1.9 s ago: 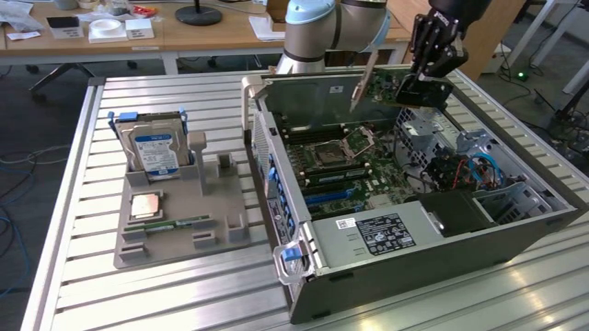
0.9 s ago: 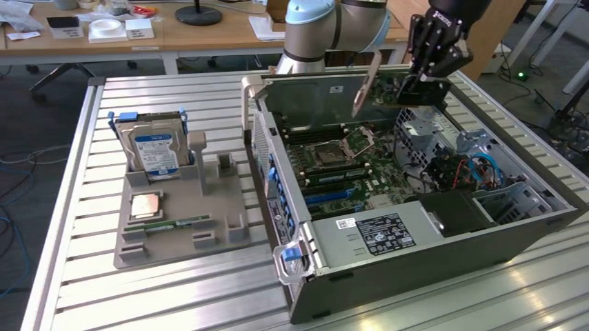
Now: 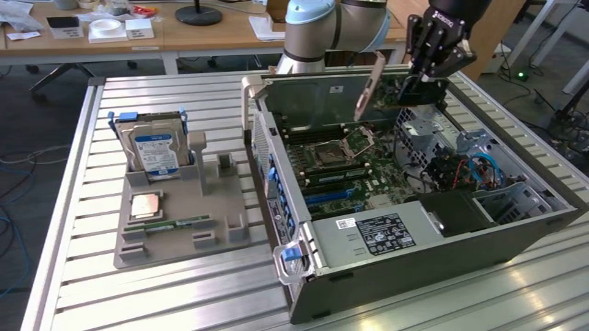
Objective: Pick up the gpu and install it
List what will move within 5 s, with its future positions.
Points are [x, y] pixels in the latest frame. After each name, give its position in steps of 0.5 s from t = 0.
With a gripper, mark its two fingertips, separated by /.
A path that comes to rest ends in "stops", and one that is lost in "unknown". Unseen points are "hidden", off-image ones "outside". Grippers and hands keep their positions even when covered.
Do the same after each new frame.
green graphics card: [402, 89] [402, 90] [402, 90] [402, 90] [402, 91] [402, 91] [402, 91] [401, 92] [398, 93] [395, 95] [390, 99]
gripper: [410, 86]/[416, 92] [410, 86]/[416, 92] [410, 86]/[416, 92] [410, 87]/[416, 92] [410, 87]/[417, 92] [410, 87]/[417, 92] [410, 87]/[417, 92] [409, 88]/[416, 93] [408, 89]/[414, 94] [404, 92]/[410, 98] [400, 96]/[405, 102]

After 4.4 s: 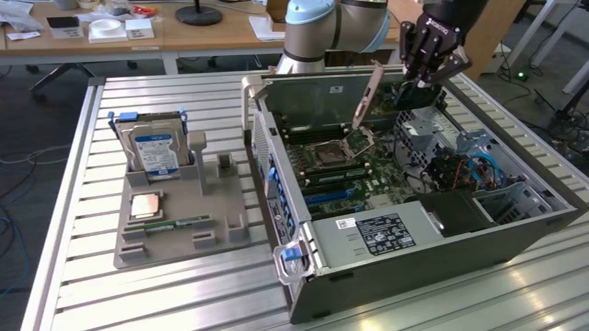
green graphics card: [396, 95] [391, 98] [388, 100] [388, 100] [388, 101] [387, 103] [385, 104] stops
gripper: [405, 91]/[411, 97] [401, 95]/[406, 101] [398, 97]/[403, 103] [398, 97]/[403, 103] [397, 98]/[403, 104] [396, 101]/[401, 107] stops

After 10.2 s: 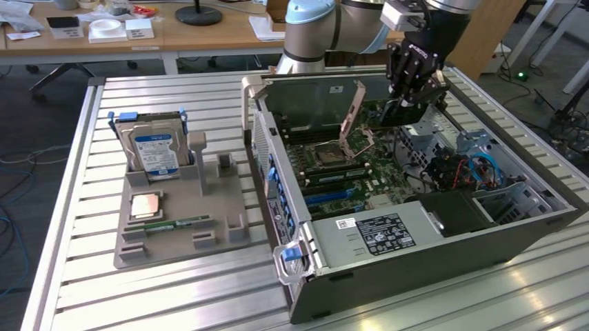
green graphics card: [381, 111] [381, 112] [380, 113] [378, 114] [376, 116] [374, 117] [372, 118] [370, 120] [367, 123] [365, 125] [364, 128]
gripper: [392, 109]/[397, 115] [392, 109]/[397, 115] [391, 110]/[396, 116] [391, 110]/[396, 116] [389, 113]/[394, 118] [385, 115]/[390, 121] [383, 116]/[388, 122] [380, 118]/[385, 124] [377, 121]/[381, 127] [375, 123]/[379, 129] [374, 125]/[378, 131]

